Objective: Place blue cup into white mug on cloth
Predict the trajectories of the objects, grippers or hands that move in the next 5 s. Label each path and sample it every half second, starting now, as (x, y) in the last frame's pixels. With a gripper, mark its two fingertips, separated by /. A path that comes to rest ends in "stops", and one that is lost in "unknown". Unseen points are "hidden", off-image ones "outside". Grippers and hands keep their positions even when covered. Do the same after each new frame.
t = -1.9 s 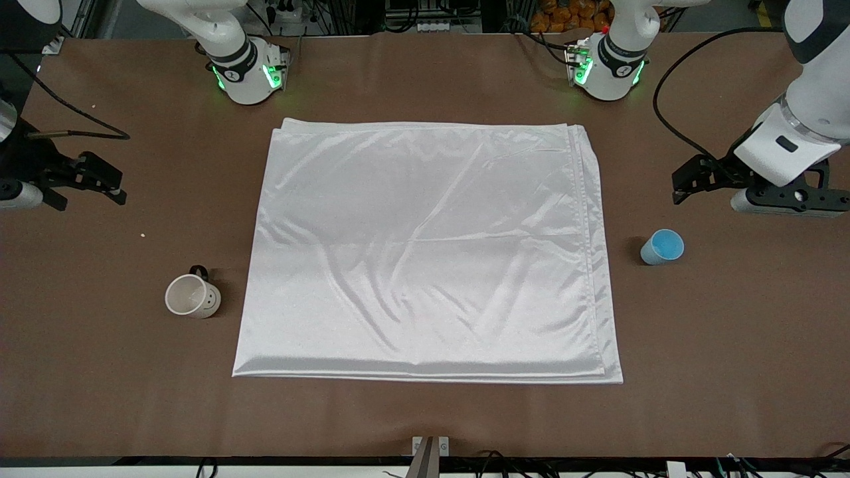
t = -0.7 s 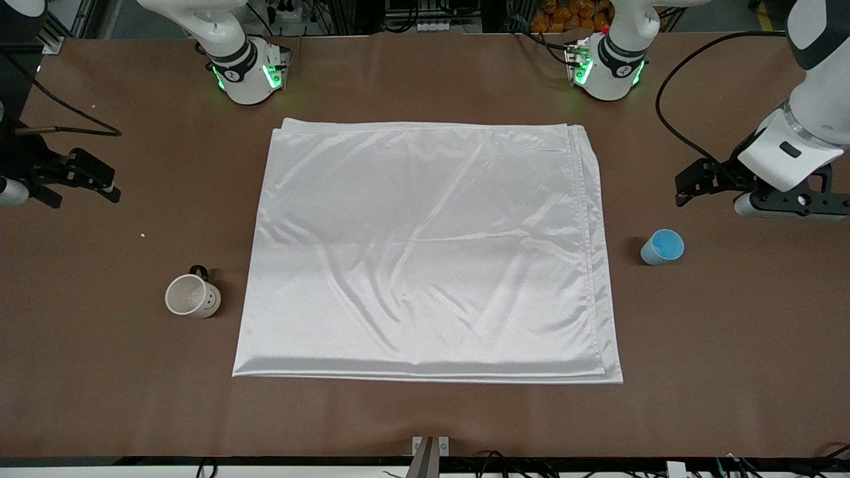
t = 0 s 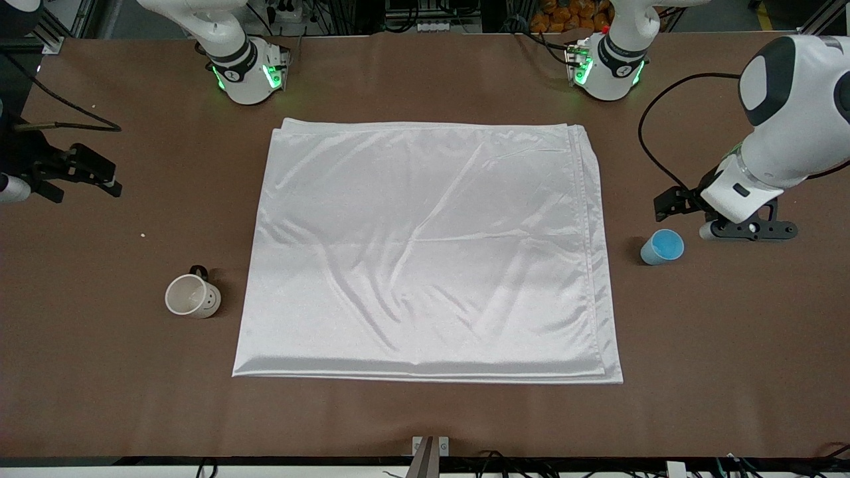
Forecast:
blue cup: (661, 247) (661, 247) (661, 247) (661, 247) (661, 247) (661, 247) (660, 248) (661, 251) (665, 256) (680, 260) (702, 260)
robot's left gripper: (659, 218)/(704, 219) (655, 228)/(696, 226) (648, 232)/(686, 230) (638, 240)/(675, 238) (632, 245)/(667, 242) (628, 246)/(662, 243) (634, 247)/(650, 246) (644, 248)/(646, 248) (649, 254)/(650, 254) (665, 261)/(667, 261) (690, 259)/(692, 259)
robot's right gripper: (65, 198)/(118, 192) (71, 190)/(124, 185) (89, 195)/(137, 191) (115, 218)/(159, 215) (138, 233)/(179, 231) (150, 246)/(188, 244) (159, 262)/(196, 261) (167, 272)/(202, 271) (177, 277)/(203, 277) (187, 280)/(194, 280) (185, 279)/(192, 279)

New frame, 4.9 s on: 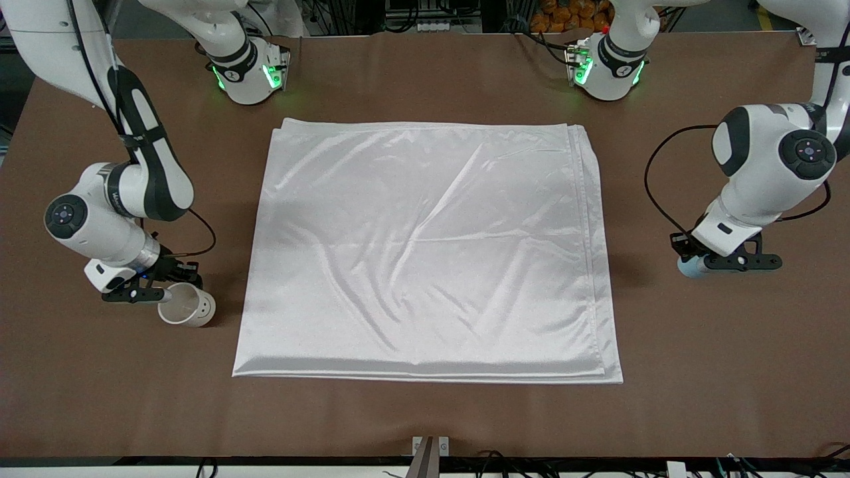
white mug: (186, 304) (203, 297) (237, 292) (308, 273) (368, 268) (408, 270) (424, 270) stops
blue cup: (697, 260) (716, 258) (722, 249) (729, 240) (728, 236) (725, 235) (721, 235) (713, 235) (680, 237) (603, 237) (532, 236)
robot's left gripper: (684, 259)/(686, 259) (703, 257)/(705, 257) (705, 247)/(707, 247) (714, 235)/(716, 235) (713, 232)/(715, 232) (710, 230)/(712, 230) (705, 230)/(707, 230) (705, 230)/(707, 230) (670, 229)/(672, 229) (589, 235)/(591, 236) (513, 226)/(515, 226)
robot's right gripper: (184, 281)/(191, 281) (197, 272)/(205, 272) (235, 267)/(243, 267) (306, 247)/(314, 247) (368, 243)/(376, 244) (405, 245)/(412, 246) (420, 246)/(427, 247) (413, 246)/(437, 247) (392, 237)/(433, 241) (353, 226)/(397, 235) (282, 211)/(329, 223)

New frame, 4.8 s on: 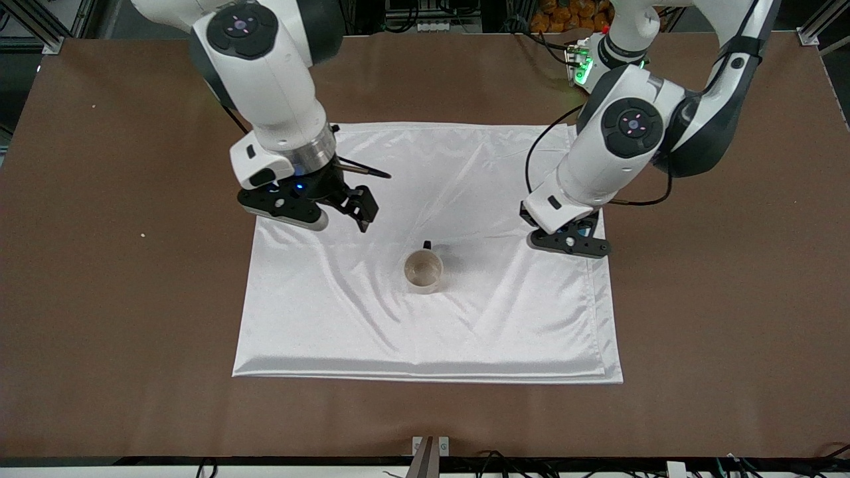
blue cup: (549, 232) (507, 240) (465, 248) (424, 256) (423, 261) (422, 266) stops
robot's left gripper: (539, 229)/(541, 230) (478, 226)/(479, 227) (429, 242)/(431, 242) (408, 252)/(410, 252) (411, 261)/(412, 261) (410, 260)/(412, 260) (403, 260)/(417, 262) (405, 253)/(434, 255) (440, 231)/(481, 236) (491, 203)/(538, 211) (623, 190)/(677, 201)
robot's right gripper: (316, 216)/(361, 228) (223, 207)/(271, 218) (149, 207)/(200, 214) (114, 209)/(167, 213) (90, 207)/(145, 210) (65, 205)/(121, 209) (46, 201)/(104, 205) (59, 201)/(114, 204) (65, 201)/(121, 202) (71, 200)/(127, 201) (78, 199)/(133, 199)

